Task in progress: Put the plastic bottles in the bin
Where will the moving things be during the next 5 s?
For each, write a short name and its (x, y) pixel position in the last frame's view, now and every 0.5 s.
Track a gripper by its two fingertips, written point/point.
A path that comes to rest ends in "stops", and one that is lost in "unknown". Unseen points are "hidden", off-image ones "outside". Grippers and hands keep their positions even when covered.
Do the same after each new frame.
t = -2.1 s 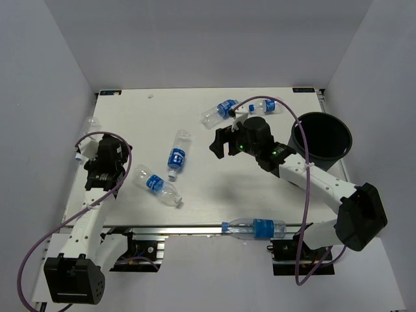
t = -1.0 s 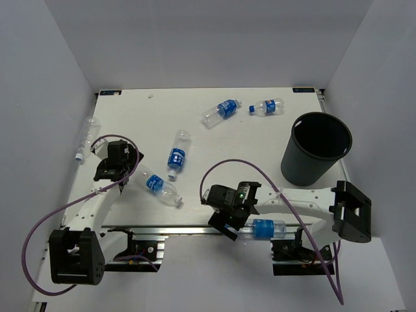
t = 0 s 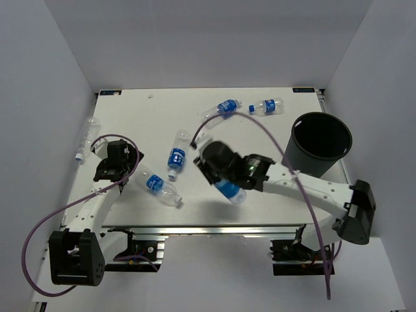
large bottle with blue cap and light blue label: (223, 183) (301, 110) hidden hidden (315, 138) (315, 138) (315, 138) (315, 138) hidden hidden hidden
blue-label bottle with white cap: (158, 186) (158, 186) (158, 186) (159, 186) (160, 187) (180, 155) (200, 151) (220, 134) hidden hidden hidden
blue-label bottle with white cap: (178, 154) (178, 154) (178, 154) (178, 154) (178, 154) (178, 154) (178, 154) (178, 154) (178, 154) (178, 153) (190, 144)
robot's left gripper: (124, 170)/(137, 154) (124, 170)/(137, 154) (128, 178)/(141, 163) (135, 183)/(148, 168) (140, 181)/(151, 171) (167, 138)/(179, 132) (188, 135)/(200, 131) (178, 123)/(195, 116) (161, 134)/(181, 129) (168, 153)/(184, 154) (182, 147)/(182, 147)
robot's right gripper: (205, 172)/(211, 166) (300, 74)/(311, 77) (320, 97)/(344, 105) (298, 93)/(326, 97) (246, 122)/(266, 114) (210, 149)/(220, 136) (191, 162)/(200, 150) (209, 139)/(217, 134) (312, 90)/(327, 94) (309, 104)/(334, 110) (250, 119)/(268, 111)

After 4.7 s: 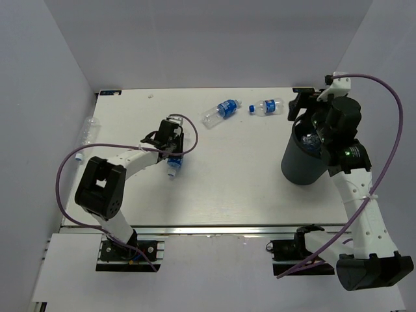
large bottle with blue cap and light blue label: hidden hidden (316, 138) (316, 138) hidden hidden hidden hidden hidden (324, 149) (324, 149)
blue-label bottle with white cap: (177, 153) (196, 140) (209, 135) (217, 133) (284, 101) (307, 127) (308, 140) (308, 142) (308, 142) hidden (308, 145)
clear bottle without label: (87, 138) (87, 138) (87, 138) (87, 138) (87, 138) (87, 138) hidden hidden hidden (123, 96) (177, 123)
robot's left gripper: (173, 153)/(181, 154) (190, 138)/(191, 139) (206, 143)/(209, 146) (207, 137)/(216, 151) (186, 117)/(204, 123) (115, 128)/(135, 122) (85, 127)/(105, 125) (79, 133)/(99, 134) (73, 137)/(92, 138) (90, 126)/(98, 125) (192, 114)/(197, 118)
robot's right gripper: (290, 102)/(315, 103) (232, 136)/(246, 127) (214, 145)/(221, 133) (213, 137)/(216, 132) (272, 96)/(284, 96) (315, 109)/(341, 116) (289, 98)/(315, 96) (278, 101)/(303, 96) (278, 101)/(302, 96) (267, 105)/(290, 97) (225, 142)/(238, 128)

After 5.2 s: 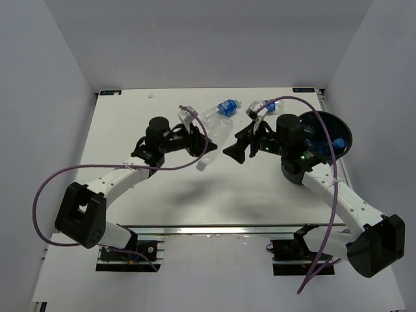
clear bottle without label: (215, 142) (225, 153) (261, 112) hidden hidden (330, 144) (330, 144) (330, 144) (330, 144) hidden hidden
blue-label bottle with white cap: (221, 112) (221, 112) (221, 112) (221, 112) (221, 112) (221, 112) (221, 112) hidden hidden (308, 97) (318, 108)
robot's left gripper: (213, 141)/(217, 146) (226, 154)/(229, 159) (210, 130)/(224, 141) (167, 126)/(186, 124) (162, 129)/(182, 128) (161, 152)/(180, 148) (159, 159)/(177, 155) (158, 161)/(177, 158) (156, 159)/(175, 155) (149, 149)/(168, 142) (149, 149)/(168, 143)
robot's right gripper: (223, 150)/(234, 135) (222, 146)/(230, 136) (259, 105)/(271, 102) (332, 104)/(350, 110) (261, 89)/(287, 78) (214, 118)/(214, 99) (219, 123)/(216, 106) (214, 120)/(211, 103) (202, 112)/(201, 103) (271, 56)/(285, 50) (309, 99)/(323, 100)

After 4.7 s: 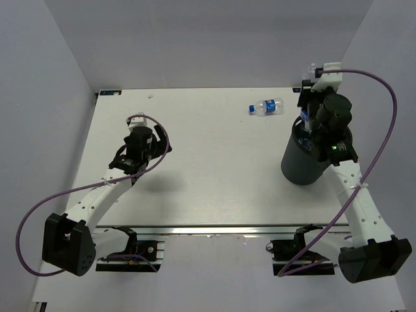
blue-label bottle with white cap: (308, 97) (327, 118) (339, 127) (341, 127) stops
small bottle with blue cap: (267, 107) (267, 107) (267, 107) (267, 107) (267, 107) (267, 107) (268, 107) (262, 108) (275, 104) (305, 103) (307, 123)
robot's right gripper: (305, 84)/(320, 84) (305, 97)/(332, 100) (308, 83)/(336, 84) (266, 82)/(290, 77) (237, 91)/(255, 94) (252, 97)/(267, 105) (258, 103)/(272, 112) (256, 107)/(267, 113) (246, 81)/(262, 82) (290, 115)/(307, 118) (297, 124)/(317, 127)

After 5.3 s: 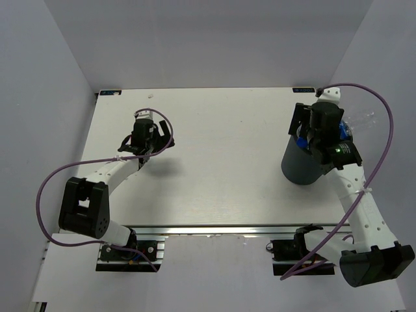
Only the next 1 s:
robot's left gripper: (154, 145)/(172, 139) (150, 142)/(169, 136) (137, 139)/(155, 130)
robot's right gripper: (297, 122)/(322, 126) (262, 109)/(287, 104) (226, 150)/(242, 143)

